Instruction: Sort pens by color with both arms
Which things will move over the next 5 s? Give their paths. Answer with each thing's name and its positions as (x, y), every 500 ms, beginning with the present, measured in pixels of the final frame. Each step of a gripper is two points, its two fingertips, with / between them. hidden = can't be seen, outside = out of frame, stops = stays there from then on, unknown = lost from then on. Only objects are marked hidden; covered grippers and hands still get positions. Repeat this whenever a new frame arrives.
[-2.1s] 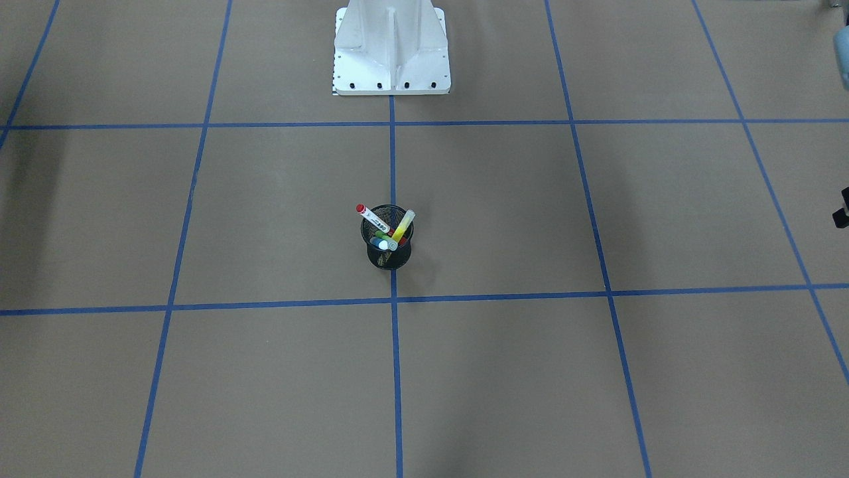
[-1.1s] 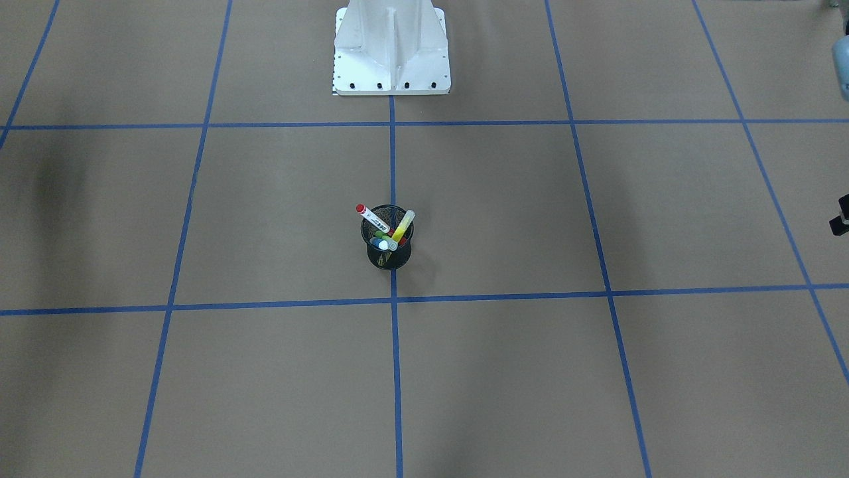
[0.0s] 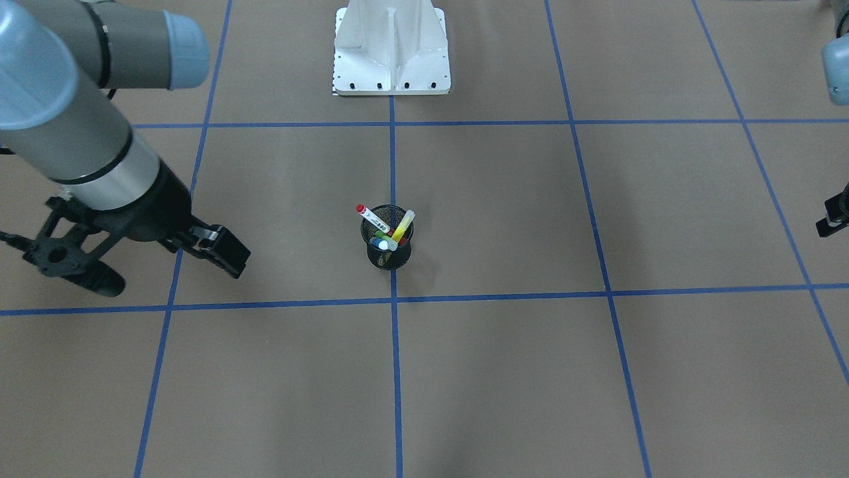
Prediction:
robot's left gripper: outside/(821, 231) (823, 243)/(761, 240) (763, 236)/(705, 233) (688, 233)/(635, 232) (665, 229)/(613, 229) (664, 228)/(612, 228) (664, 228)/(612, 228) (662, 226)/(610, 225) (653, 224)/(601, 224) (642, 222)/(591, 224) (611, 218)/(560, 223)
robot's right gripper: (238, 272)/(181, 249) (323, 244)/(264, 218) (371, 268)/(311, 253) (401, 260)/(349, 252) (395, 250)/(353, 243) (388, 246)/(348, 240) (378, 242)/(338, 235) (374, 240)/(337, 233) (368, 236)/(350, 233) (373, 235)/(354, 232) (376, 232)/(362, 230)

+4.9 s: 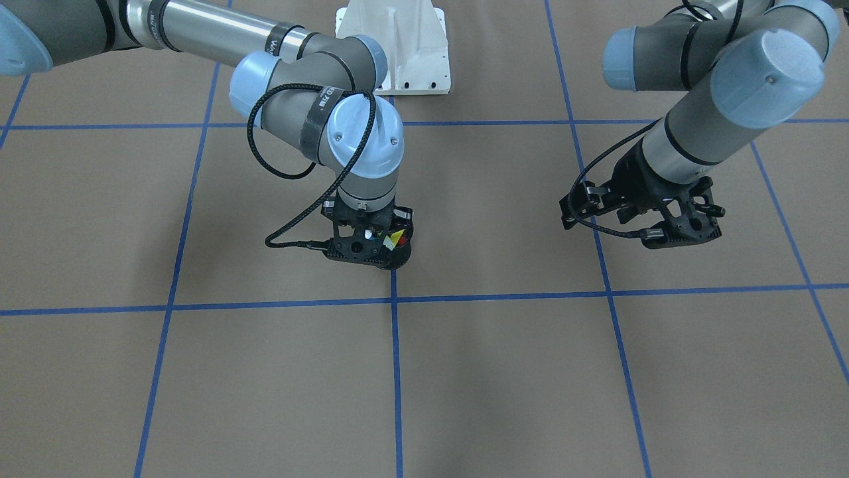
blue pen: hidden hidden hidden hidden hidden hidden hidden (211, 233) (158, 242) (176, 245) (197, 247)
robot's left gripper: (618, 220)/(567, 224) (596, 215)/(546, 221) (577, 214)/(527, 221) (573, 214)/(521, 222) (568, 212)/(517, 222) (539, 206)/(489, 220) (482, 198)/(433, 215) (432, 205)/(385, 228) (394, 206)/(356, 232) (381, 195)/(346, 219) (375, 187)/(345, 206)
robot's right gripper: (375, 233)/(360, 231) (376, 234)/(366, 233) (371, 237)/(361, 236) (375, 233)/(365, 233) (373, 220)/(363, 218) (359, 203)/(348, 202) (310, 213)/(298, 211) (185, 230)/(171, 228) (150, 241)/(138, 239) (150, 272)/(139, 269) (197, 266)/(185, 264)

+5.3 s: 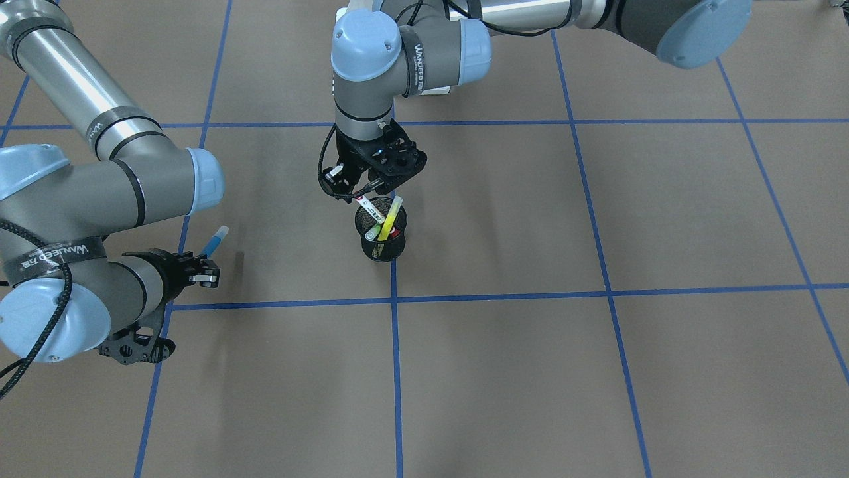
blue pen: (210, 248) (214, 270) (218, 284) stops
red and white marker: (377, 215) (377, 213) (377, 211) (377, 207) (377, 204) (377, 186) (356, 192) (317, 225) (278, 257) (273, 271) (280, 274)
robot's left gripper: (372, 184)/(347, 200) (377, 188)/(356, 201) (375, 190)/(358, 201) (369, 193)/(361, 198) (366, 184)/(359, 189) (370, 156)/(362, 160) (354, 148)/(345, 151) (299, 203)/(288, 206) (264, 235)/(253, 238) (262, 234)/(251, 235) (272, 215)/(219, 218)
robot's right gripper: (204, 261)/(193, 259) (214, 253)/(202, 252) (222, 251)/(198, 249) (166, 257)/(119, 248) (74, 238)/(17, 223) (30, 230)/outside outside outside outside outside outside

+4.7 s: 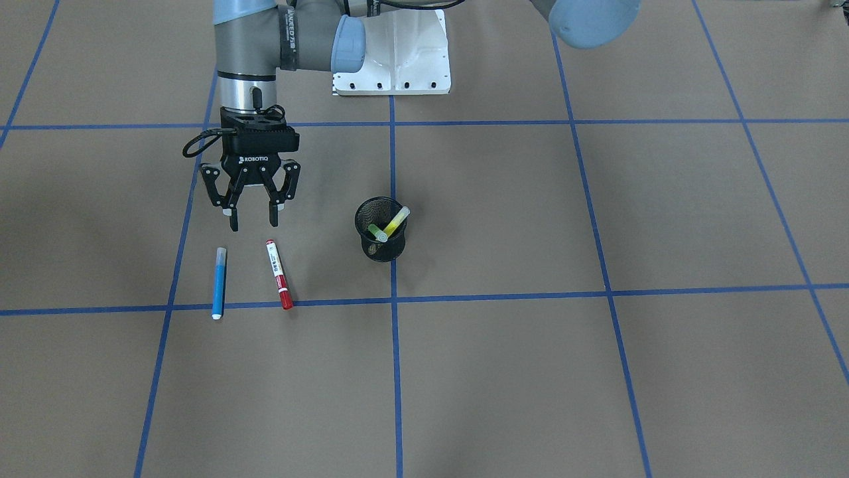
robot's left gripper: (268, 228)/(240, 231) (273, 207)/(217, 207) (363, 203)/(308, 202) (476, 211)/(422, 215) (560, 216)/(505, 220) (660, 229)/(604, 232) (742, 234)/(685, 235) (772, 227)/(716, 229) (779, 221)/(723, 223) stops
robot's right gripper: outside outside (2, 231)/outside (37, 232)/outside (209, 251)/(147, 237) (331, 231)/(271, 215) (373, 223)/(320, 210) (397, 241)/(353, 236) (395, 242)/(360, 239) (389, 238)/(357, 236) (387, 237)/(363, 235)

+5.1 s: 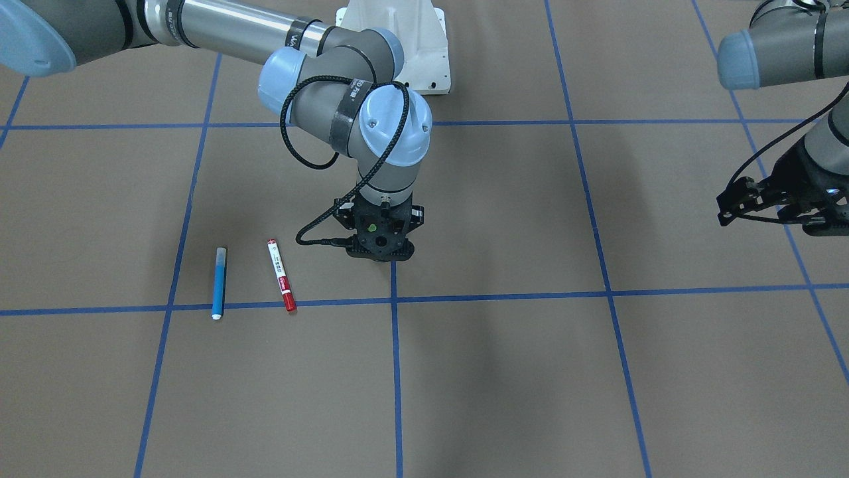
robot's left gripper: (779, 220)/(723, 221) (779, 219)/(723, 220) (775, 218)/(720, 218) (775, 216)/(720, 217) (776, 214)/(720, 214) (776, 213)/(720, 214) (771, 212)/(716, 212) (752, 218)/(697, 219) (639, 222)/(588, 226) (514, 214)/(470, 218) (441, 200)/(403, 203)
robot's right gripper: (385, 237)/(364, 235) (385, 237)/(366, 235) (384, 238)/(367, 236) (384, 238)/(371, 237) (383, 238)/(372, 237) (382, 234)/(372, 233) (367, 220)/(357, 218) (341, 223)/(329, 221) (262, 234)/(251, 232) (248, 262)/(236, 261) (271, 272)/(260, 273)

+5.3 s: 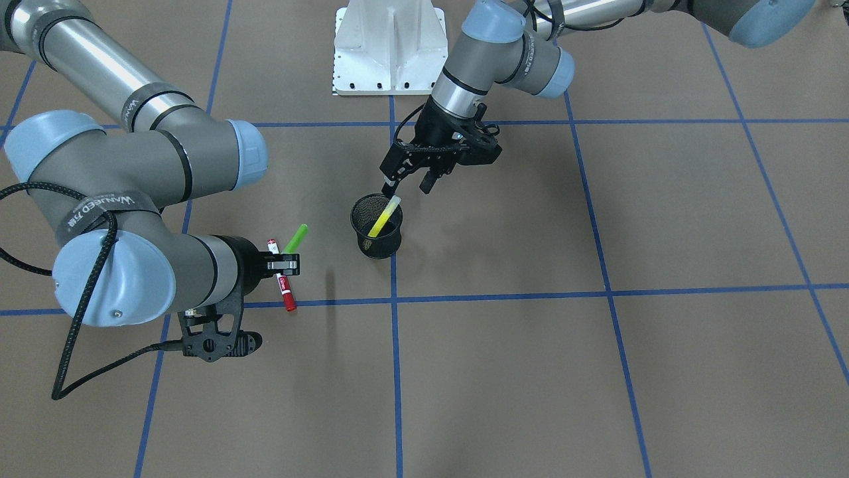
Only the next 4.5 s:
green pen: (291, 247) (301, 251) (311, 255) (317, 263) (322, 271) stops
yellow pen: (382, 222) (382, 222) (382, 222) (382, 222) (382, 222) (382, 222) (381, 221) (381, 217) (379, 209) (377, 200)
robot's left gripper: (422, 193)/(387, 197) (408, 189)/(376, 192) (404, 196)/(378, 199) (401, 199)/(381, 201) (402, 201)/(382, 203) (404, 204)/(386, 206) (401, 206)/(390, 207) (397, 205)/(391, 206) (393, 196)/(387, 197) (406, 175)/(398, 175)
robot's right gripper: (285, 264)/(275, 264) (297, 272)/(288, 273) (312, 268)/(302, 270) (316, 267)/(302, 269) (300, 272)/(270, 277) (193, 306)/(149, 305) (88, 322)/(34, 314) outside outside outside

